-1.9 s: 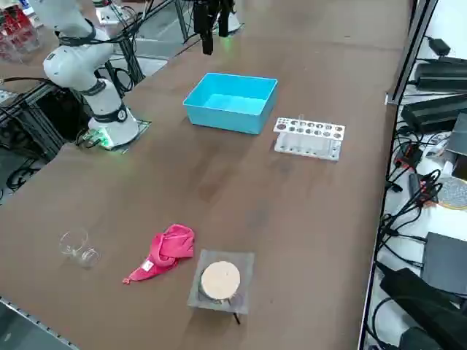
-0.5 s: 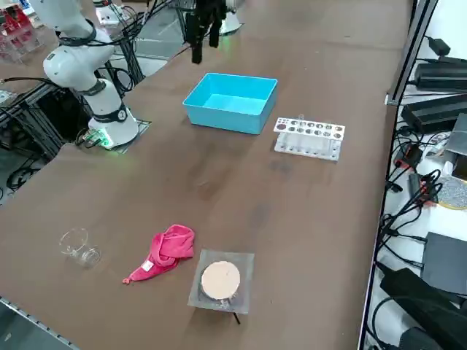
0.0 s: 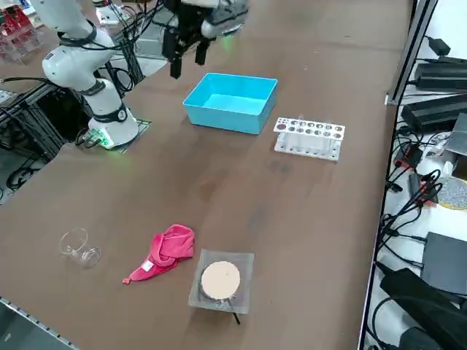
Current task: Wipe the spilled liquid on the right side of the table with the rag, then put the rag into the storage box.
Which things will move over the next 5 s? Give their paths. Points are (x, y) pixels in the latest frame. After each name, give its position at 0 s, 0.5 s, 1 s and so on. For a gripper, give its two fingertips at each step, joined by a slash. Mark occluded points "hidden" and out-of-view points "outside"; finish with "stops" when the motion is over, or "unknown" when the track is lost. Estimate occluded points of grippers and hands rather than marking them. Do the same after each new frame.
gripper: (174, 78)/(199, 65) (161, 137)/(187, 129) (149, 199)/(177, 192) (151, 221)/(179, 220) (146, 233)/(173, 231) (144, 236)/(170, 233) (140, 243)/(165, 239) (150, 245)/(160, 243) (158, 243)/(159, 243) (157, 242)/(157, 241) (150, 241)/(150, 241)

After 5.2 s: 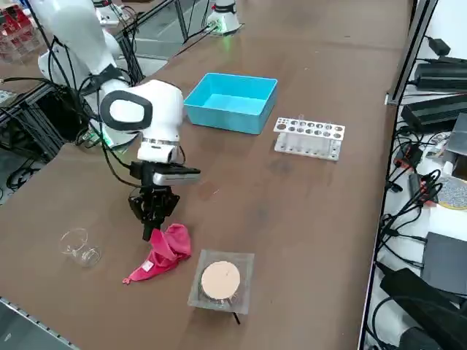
pink rag: (163, 252) (164, 246) (165, 240) (172, 228) (186, 208) (202, 181) (214, 160) (221, 149) (218, 159) (215, 169) (204, 187)
gripper: (152, 239)/(152, 239) (164, 220)/(165, 220) (162, 200)/(163, 199) (188, 173)/(188, 172) (200, 157)/(200, 157) (219, 137)/(219, 136) (232, 118)/(232, 118) (228, 100)/(228, 99) (211, 123)/(212, 122) (197, 166)/(197, 165) (179, 204)/(179, 203)

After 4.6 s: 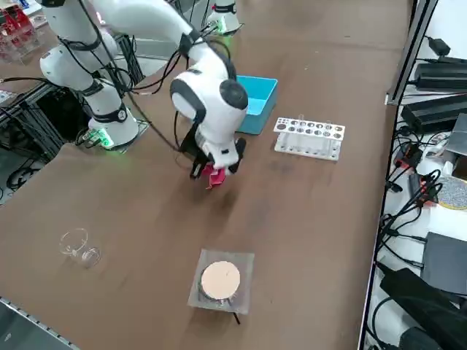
pink rag: (214, 171) (201, 193) (189, 214) (182, 226) (182, 229) (181, 231) (191, 217) (205, 196) (221, 176) (223, 167) (226, 157)
gripper: (193, 176)/(193, 176) (175, 213)/(175, 213) (160, 251)/(160, 251) (133, 287)/(133, 286) (143, 262)/(143, 261) (187, 205)/(187, 204) (214, 177)/(214, 176) (229, 150)/(230, 150) (240, 131)/(240, 131) (239, 118)/(239, 117) (230, 105)/(230, 104)

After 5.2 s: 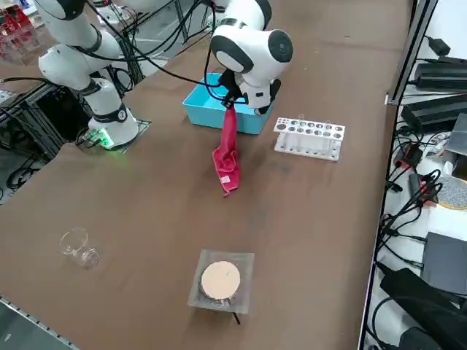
pink rag: (227, 152) (226, 160) (224, 168) (220, 180) (206, 205) (205, 202) (210, 190) (215, 171) (221, 129) (228, 86) (230, 78)
gripper: (225, 101)/(225, 101) (217, 111)/(217, 110) (209, 148)/(210, 147) (192, 194)/(192, 193) (165, 240)/(166, 239) (146, 263)/(146, 263) (170, 192)/(170, 192) (201, 113)/(201, 113) (215, 48)/(215, 48) (212, 25)/(213, 25) (206, 40)/(206, 39)

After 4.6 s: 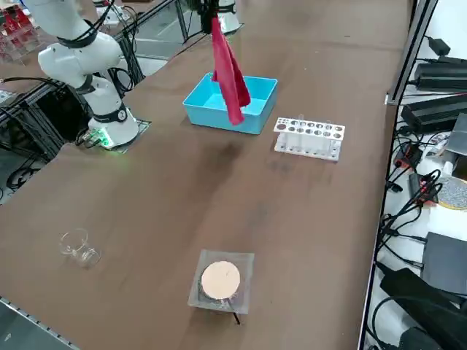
pink rag: (230, 76) (230, 78) (230, 81) (233, 73) (238, 55) (239, 74) (241, 92) (242, 110) stops
gripper: (210, 31)/(210, 31) (205, 41)/(206, 41) (208, 43)/(208, 43) (221, 8)/(221, 8) outside outside (230, 31)/(230, 30) (228, 50)/(236, 41) (236, 45)/(248, 34) (228, 55)/(238, 41) (216, 59)/(229, 42)

